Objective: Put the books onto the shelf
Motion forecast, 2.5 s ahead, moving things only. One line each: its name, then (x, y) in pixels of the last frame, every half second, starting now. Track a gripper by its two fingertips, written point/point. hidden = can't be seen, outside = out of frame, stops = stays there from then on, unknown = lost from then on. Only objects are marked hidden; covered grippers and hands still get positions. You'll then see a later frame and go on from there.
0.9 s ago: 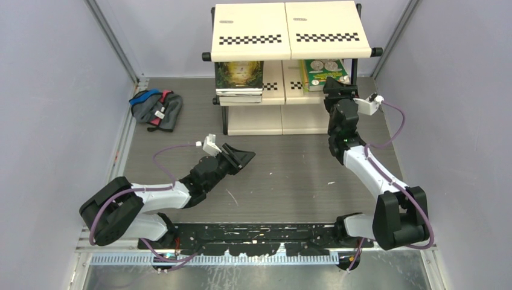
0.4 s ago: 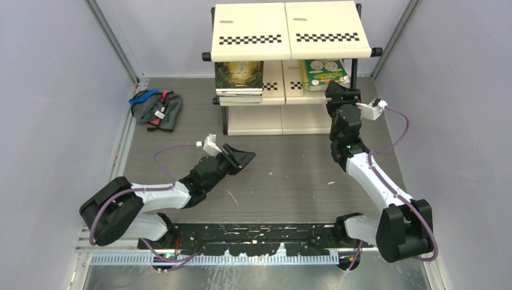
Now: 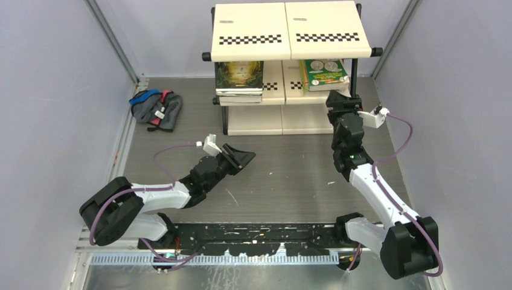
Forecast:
robot's left gripper: (249, 156)/(253, 152) (249, 156)/(254, 152) (249, 155)/(253, 152) (247, 154)/(251, 150) (240, 153)/(246, 150) (213, 150)/(226, 147)
robot's right gripper: (333, 91)/(337, 102) (335, 98)/(335, 98) (330, 91)/(330, 91) (324, 90)/(324, 91) (326, 101)/(336, 108) (339, 127)/(360, 142)

